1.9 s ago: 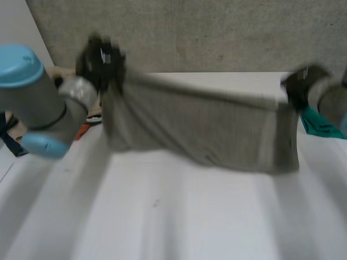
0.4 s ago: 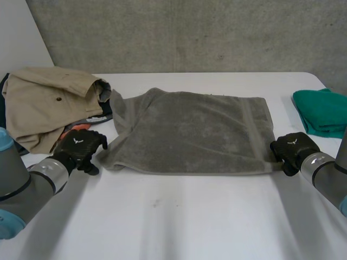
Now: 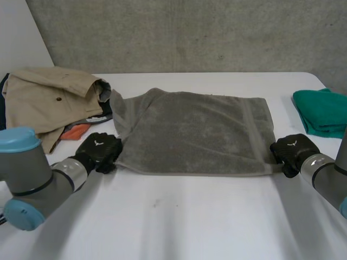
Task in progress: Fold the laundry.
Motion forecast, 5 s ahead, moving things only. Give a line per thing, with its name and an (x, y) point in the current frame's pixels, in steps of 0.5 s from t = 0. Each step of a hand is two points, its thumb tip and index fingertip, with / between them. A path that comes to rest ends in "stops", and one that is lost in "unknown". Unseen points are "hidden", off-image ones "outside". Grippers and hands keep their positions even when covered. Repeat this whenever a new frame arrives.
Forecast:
gray towel: (192, 134) (198, 169) (209, 152) (208, 149) (214, 151) (237, 157) (214, 158) (199, 160) (196, 164) (193, 168) (191, 170)
left robot hand: (113, 168)/(119, 152) (84, 206)/(95, 191) (126, 122)/(130, 108) (130, 117)/(143, 83) (121, 139)/(135, 92) (118, 136)/(132, 86) (120, 142)/(135, 92) (129, 153)/(141, 102) (147, 169)/(153, 119) (164, 185)/(164, 136) (173, 165)/(182, 112)
right robot hand: (286, 173)/(277, 158) (332, 217)/(311, 199) (301, 132)/(293, 118) (292, 109)/(284, 83) (300, 183)/(286, 150) outside outside (252, 178)/(242, 159) (239, 177)/(226, 150) (227, 176)/(210, 140) (223, 174)/(199, 132)

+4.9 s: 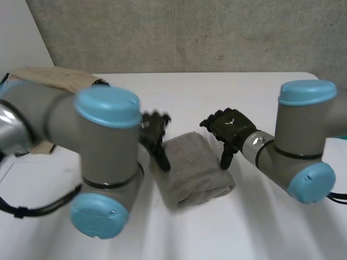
gray towel: (191, 170) (190, 171) (183, 164) (281, 64) (323, 93) (329, 106) stops
khaki shorts: (53, 106) (53, 106) (53, 106) (53, 106) (53, 106) (53, 106) (89, 123) (133, 145) (178, 166) (182, 156) (187, 146)
left robot hand: (166, 169)/(168, 117) (198, 150)/(239, 91) (200, 157)/(242, 99) (207, 129)/(255, 61) (210, 129)/(256, 61) (192, 73)/(214, 13) (188, 91)/(203, 34) (189, 131)/(202, 76) (190, 172)/(202, 118) (154, 147)/(162, 103) (117, 122)/(123, 88)
right robot hand: (224, 167)/(201, 125) (219, 204)/(190, 160) (211, 179)/(196, 157) (306, 77)/(301, 56) outside outside outside outside (289, 144)/(271, 92) (282, 119)/(266, 77) (274, 93)/(262, 63)

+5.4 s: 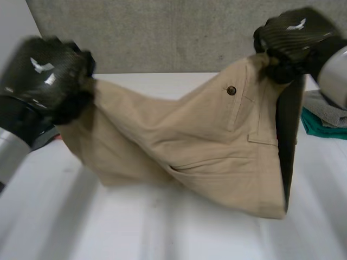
khaki shorts: (191, 138) (193, 165) (193, 181) (185, 157) (178, 133) (174, 124) (174, 135) (174, 146) (175, 153) (187, 188) (193, 161)
left robot hand: (88, 102)/(91, 76) (103, 146)/(114, 112) (113, 169)/(129, 131) (99, 104)/(112, 80) (84, 39)/(94, 30) (82, 29)/(90, 26) (99, 102)/(106, 90) (115, 174)/(121, 154) (124, 209)/(130, 190) (129, 249)/(139, 232) (133, 150)/(142, 131)
right robot hand: (268, 73)/(259, 51) (257, 141)/(244, 109) (249, 183)/(234, 143) (255, 120)/(245, 88) (260, 57)/(256, 33) (262, 42)/(259, 22) (258, 99)/(250, 75) (255, 156)/(240, 129) (250, 182)/(236, 162) (289, 219)/(266, 198) (275, 155)/(261, 136)

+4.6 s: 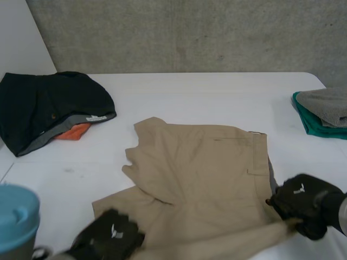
khaki shorts: (190, 195) (194, 153) (194, 151) (213, 156) (206, 163) (195, 165) (195, 165) (195, 161) (220, 131) (325, 54) (336, 102)
left robot hand: (130, 257)/(141, 241) (133, 123)/(142, 103) (145, 114)/(158, 66) (144, 124)/(158, 71) (144, 124)/(158, 67) (156, 120)/(173, 61) (175, 119)/(200, 57) (191, 127)/(228, 65) (200, 142)/(252, 79) (203, 130)/(254, 62) (203, 138)/(252, 74)
right robot hand: (297, 226)/(272, 205) (269, 138)/(258, 119) (270, 149)/(256, 107) (285, 141)/(275, 114) (236, 147)/(211, 109) (206, 160)/(173, 112) (219, 174)/(189, 125) (222, 176)/(200, 135) (211, 162)/(201, 140) outside outside

